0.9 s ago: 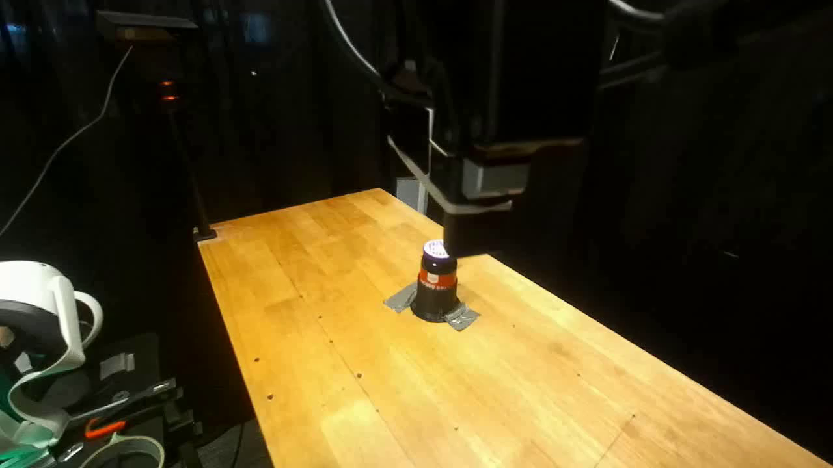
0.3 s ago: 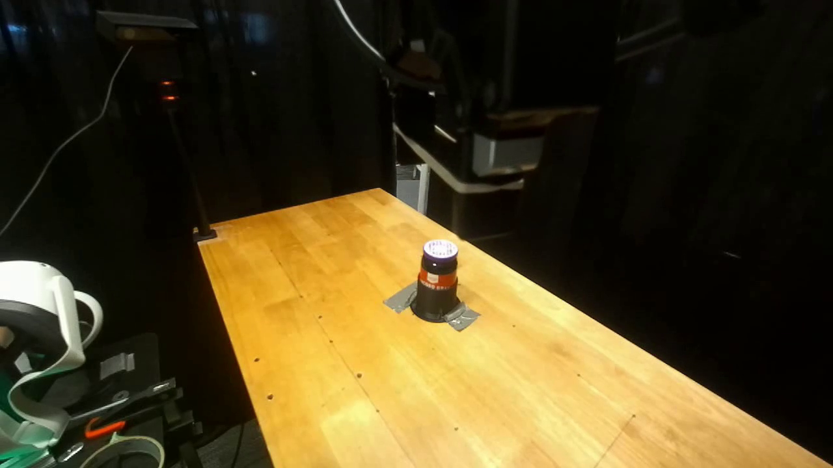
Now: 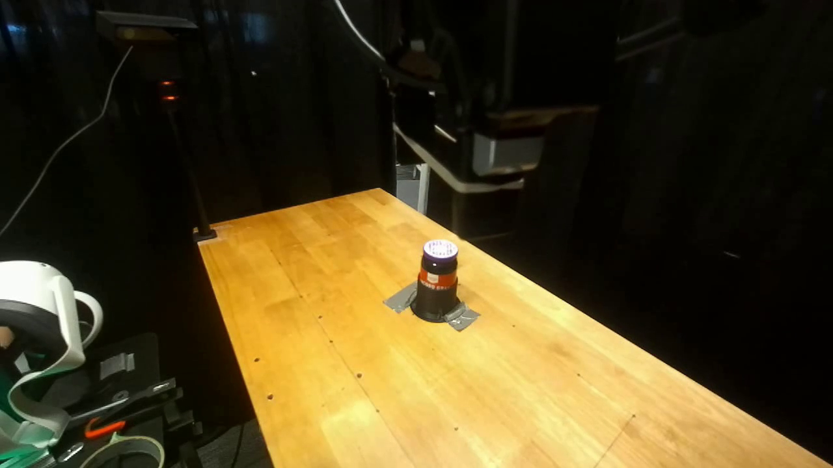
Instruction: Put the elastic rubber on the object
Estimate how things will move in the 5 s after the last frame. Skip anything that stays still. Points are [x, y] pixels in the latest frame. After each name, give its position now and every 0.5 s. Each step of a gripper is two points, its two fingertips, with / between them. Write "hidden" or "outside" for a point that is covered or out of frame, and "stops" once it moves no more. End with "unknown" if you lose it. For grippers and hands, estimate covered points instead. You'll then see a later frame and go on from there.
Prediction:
beige rubber band: [458, 160] [475, 157] [453, 165] [457, 193] [461, 223] [465, 244] [465, 249] [465, 253] [461, 248] [453, 248] [449, 251]
gripper: [484, 242]/[418, 173] [499, 227]/[434, 172] [478, 197]/[427, 177] [472, 214]/[437, 198] [474, 248]/[447, 231] [476, 266]/[449, 250] [478, 272]/[451, 253] [473, 275]/[448, 252] [475, 264]/[450, 241] [463, 264]/[438, 240] [458, 271]/[433, 246]

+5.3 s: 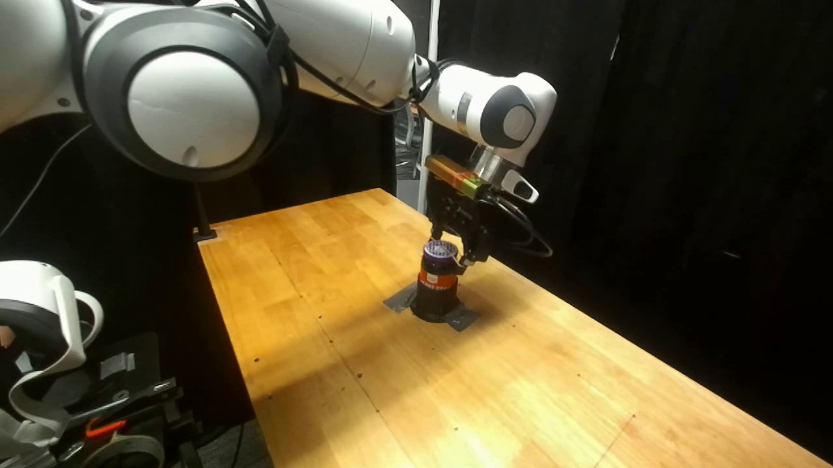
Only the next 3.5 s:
gripper: [458, 275]/[432, 250] [459, 274]/[433, 249] [454, 286]/[430, 260] [447, 285]/[422, 259] [435, 288]/[412, 264] [427, 282]/[419, 273] [431, 270]/[428, 267] [426, 267]/[423, 264]

